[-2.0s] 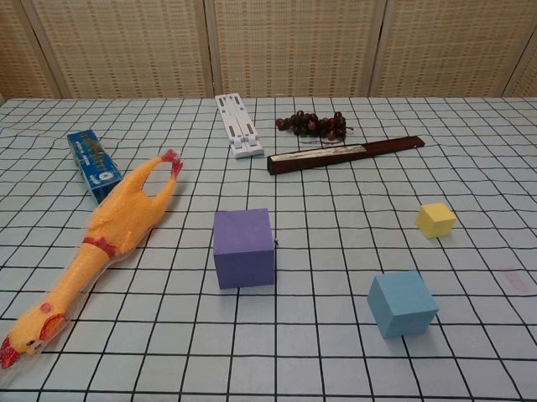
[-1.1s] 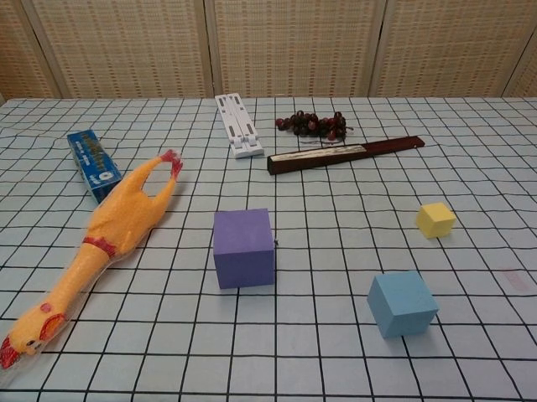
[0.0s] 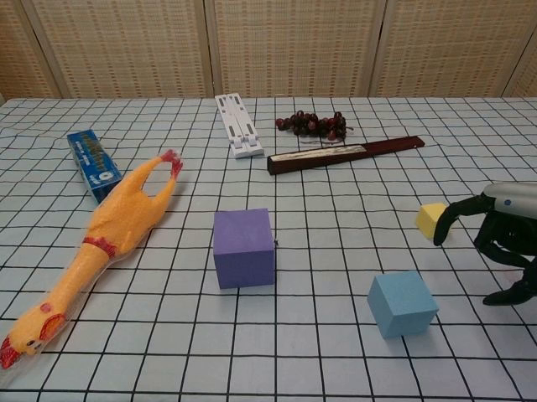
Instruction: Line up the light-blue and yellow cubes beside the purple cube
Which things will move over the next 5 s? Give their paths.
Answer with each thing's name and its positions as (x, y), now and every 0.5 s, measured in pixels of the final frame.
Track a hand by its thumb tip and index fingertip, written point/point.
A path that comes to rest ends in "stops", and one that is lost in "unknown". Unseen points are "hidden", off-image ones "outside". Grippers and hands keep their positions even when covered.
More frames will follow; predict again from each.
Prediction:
light-blue cube: (403, 304) (403, 304) (403, 304) (394, 299) (378, 282) (337, 271) (327, 260) (315, 249) (303, 248) (295, 249) (293, 250)
robot hand: (484, 301)/(437, 244) (452, 325)/(404, 266) (424, 326)/(387, 275) (409, 323)/(382, 270) (388, 307)/(371, 255) (344, 293)/(332, 245) (332, 281)/(323, 234) (321, 270)/(312, 225) (308, 268)/(301, 224) (300, 269)/(293, 225) (299, 271)/(287, 224)

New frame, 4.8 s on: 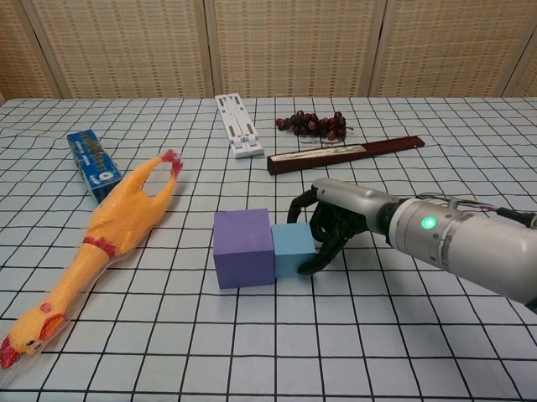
light-blue cube: (294, 250) (293, 250) (294, 249) (294, 249) (289, 249) (284, 250) stops
robot hand: (298, 271)/(291, 226) (301, 272)/(282, 221) (319, 243)/(307, 226) (331, 219)/(325, 234) (321, 226)/(314, 241) (313, 232)/(306, 246) (341, 225)/(329, 225) (422, 211)/(403, 175) (453, 218)/(434, 180) (455, 229)/(439, 196) (439, 232)/(432, 205)

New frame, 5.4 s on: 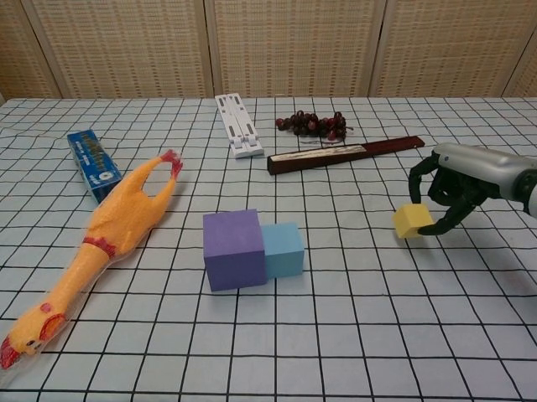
yellow cube: (414, 220) (360, 234) (333, 240) (319, 245) (314, 246) stops
robot hand: (419, 231)/(416, 204) (366, 245)/(363, 217) (339, 250)/(336, 223) (321, 255)/(321, 228) (314, 256)/(315, 229) (312, 257)/(313, 229) (311, 259)/(310, 231) (328, 252)/(315, 218) (342, 228)/(331, 223) (342, 219)/(334, 237) (336, 224)/(328, 244)

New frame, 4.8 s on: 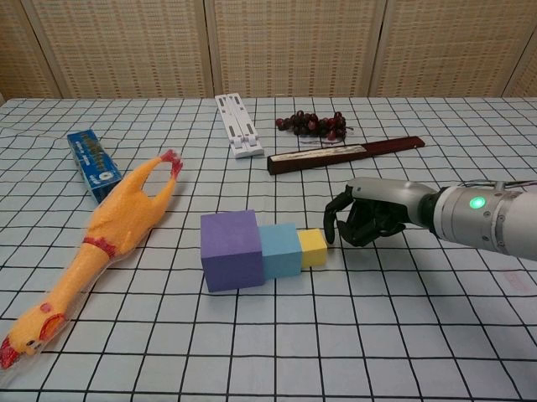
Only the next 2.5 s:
robot hand: (338, 223)/(330, 243) (333, 226)/(326, 245) (327, 228)/(319, 247) (366, 218)/(357, 227) (487, 181)/(479, 157) outside

